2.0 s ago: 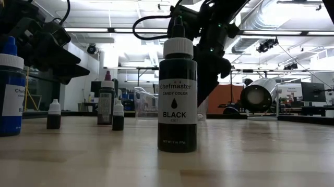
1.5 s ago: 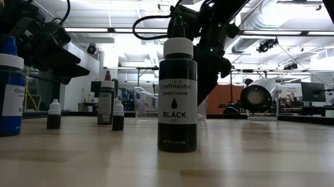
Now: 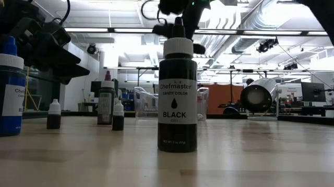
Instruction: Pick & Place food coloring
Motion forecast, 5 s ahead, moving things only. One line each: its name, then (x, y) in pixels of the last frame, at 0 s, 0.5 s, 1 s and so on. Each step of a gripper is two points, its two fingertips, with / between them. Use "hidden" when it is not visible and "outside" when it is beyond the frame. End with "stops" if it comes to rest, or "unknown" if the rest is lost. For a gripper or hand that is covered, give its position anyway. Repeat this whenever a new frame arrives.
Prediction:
right gripper: (169, 71)/(176, 72) (171, 86)/(179, 86) (174, 95)/(181, 96) (176, 103)/(184, 103) (174, 103)/(186, 103) (169, 82)/(179, 82) (164, 62)/(171, 60) (159, 41)/(163, 39) (177, 31)/(183, 33) (191, 34)/(199, 38) (190, 55)/(200, 58)

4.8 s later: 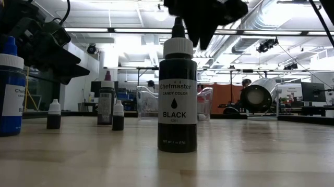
right gripper: (195, 47)/(204, 49) (183, 68)/(195, 70) (171, 89)/(187, 91) (163, 104)/(182, 105) (163, 108)/(182, 110) (163, 111)/(181, 112) (163, 111)/(180, 112) (166, 111)/(176, 112) stops

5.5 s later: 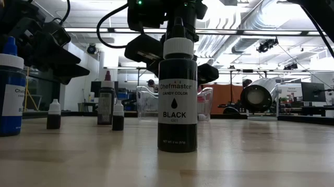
right gripper: (166, 110)/(174, 111) (163, 82)/(171, 83) (160, 54)/(167, 55) (165, 64)/(171, 65) (169, 75)/(176, 76) (170, 85)/(176, 85) (168, 93)/(174, 94) (168, 100)/(174, 100) (167, 103)/(174, 103) (165, 100)/(177, 100) (166, 84)/(178, 85)

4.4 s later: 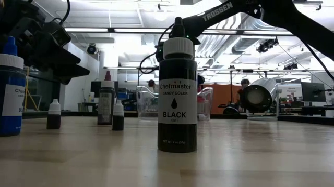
right gripper: (165, 103)/(177, 103) (166, 87)/(178, 88) (167, 71)/(179, 72) (166, 53)/(177, 54) (171, 35)/(178, 36) (196, 45)/(200, 50) (204, 82)/(206, 85) (164, 87)/(169, 89) (125, 92)/(131, 94) (118, 105)/(125, 104) (117, 108)/(125, 106)

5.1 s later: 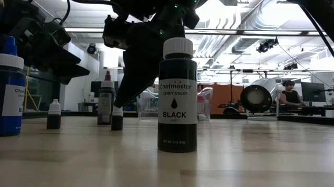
small dark dropper bottle with white cap: (117, 116) (117, 116) (117, 116) (117, 116) (106, 92) (129, 50) (148, 50) hidden hidden hidden hidden
right gripper: (116, 108)/(124, 106) (116, 110)/(121, 108) (116, 110)/(120, 109) (115, 110)/(119, 109) (104, 85)/(109, 85) (128, 45)/(132, 45) (147, 45)/(151, 45) (169, 51)/(173, 51) (177, 57)/(181, 57) (181, 64)/(185, 64) (186, 82)/(190, 82)

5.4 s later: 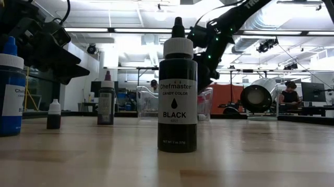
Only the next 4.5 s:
right gripper: (189, 100)/(193, 100) (187, 102)/(191, 102) (185, 100)/(193, 101) (184, 94)/(195, 95) (183, 69)/(195, 71) (171, 50)/(184, 53) (112, 54)/(125, 61) (71, 73)/(84, 80) (59, 98)/(75, 101) (55, 99)/(72, 103)

